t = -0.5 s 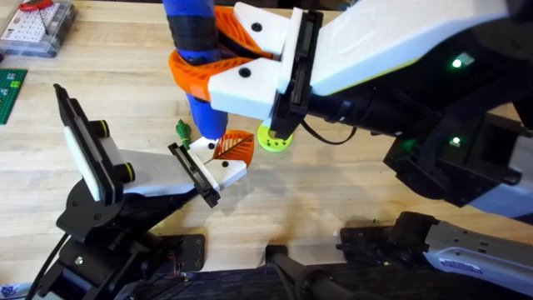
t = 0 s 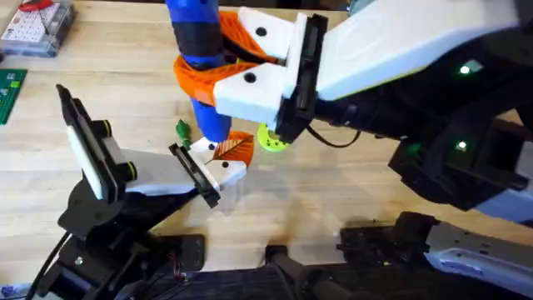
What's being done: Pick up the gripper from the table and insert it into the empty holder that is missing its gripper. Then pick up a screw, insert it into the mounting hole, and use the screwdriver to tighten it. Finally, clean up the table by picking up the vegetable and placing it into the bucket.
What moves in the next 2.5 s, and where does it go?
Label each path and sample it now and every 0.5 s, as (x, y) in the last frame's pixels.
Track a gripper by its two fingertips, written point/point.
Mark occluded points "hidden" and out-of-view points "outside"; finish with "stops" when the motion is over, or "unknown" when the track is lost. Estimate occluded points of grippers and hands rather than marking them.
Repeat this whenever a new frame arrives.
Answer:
blue electric screwdriver: (202, 65) (202, 61) (192, 61) (192, 64) (191, 66) (191, 69)
right gripper: (177, 62)/(189, 39) (176, 58)/(189, 34) (165, 58)/(178, 33) (165, 62)/(178, 38) (165, 67)/(178, 43) (166, 72)/(177, 48)

